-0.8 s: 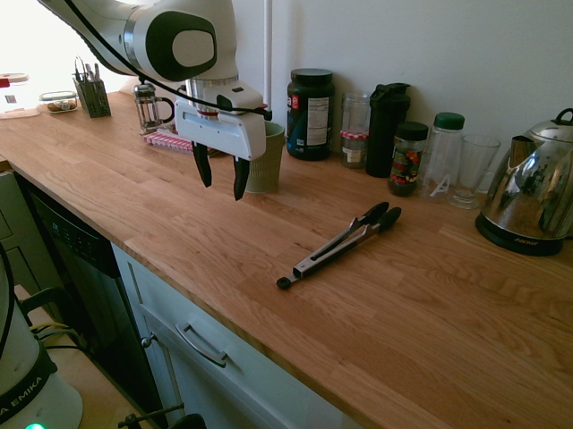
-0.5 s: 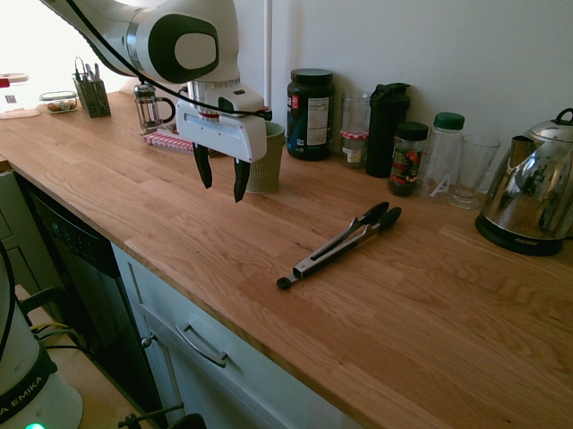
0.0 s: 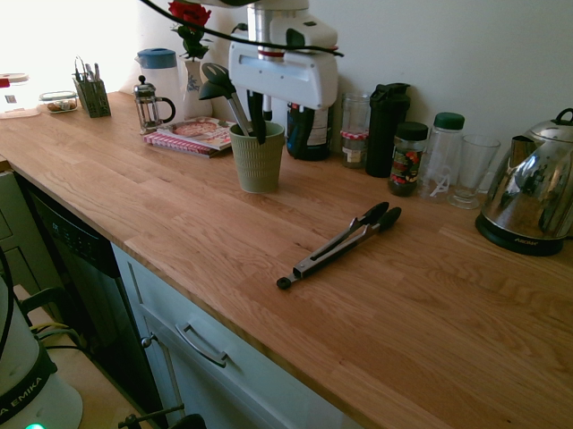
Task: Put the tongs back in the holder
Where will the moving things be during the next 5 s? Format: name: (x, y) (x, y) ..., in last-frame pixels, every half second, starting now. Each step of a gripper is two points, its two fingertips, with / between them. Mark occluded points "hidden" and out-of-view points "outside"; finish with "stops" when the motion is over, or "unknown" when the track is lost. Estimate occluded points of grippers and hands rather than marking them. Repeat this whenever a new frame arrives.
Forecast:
metal tongs with black tips: (345, 242) (345, 242) (345, 242) (345, 242) (345, 242) (344, 242) (343, 241) (330, 173) (313, 80) (280, 39) (276, 65)
gripper: (304, 155)/(271, 142) (357, 191)/(321, 177) (375, 209)/(340, 195) (377, 221)/(343, 207) (372, 229)/(344, 216) (364, 228)/(350, 222) (356, 226)/(355, 226) (350, 162)/(349, 162) (314, 48)/(314, 48) (270, 8)/(270, 8) (272, 34)/(272, 34)

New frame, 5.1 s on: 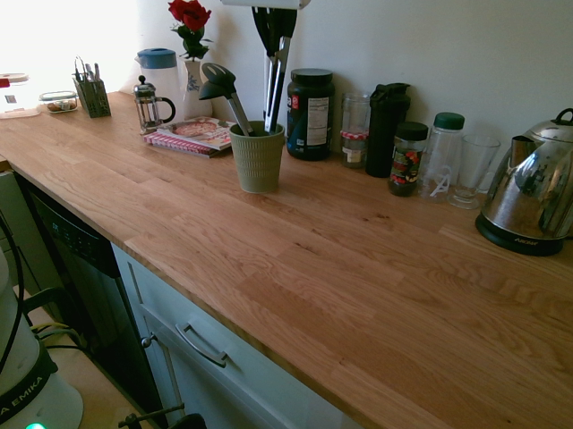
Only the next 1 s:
metal tongs with black tips: (277, 75) (275, 90) (273, 105)
gripper: (274, 48)/(274, 48) (270, 72)/(270, 72) (263, 87)/(263, 87)

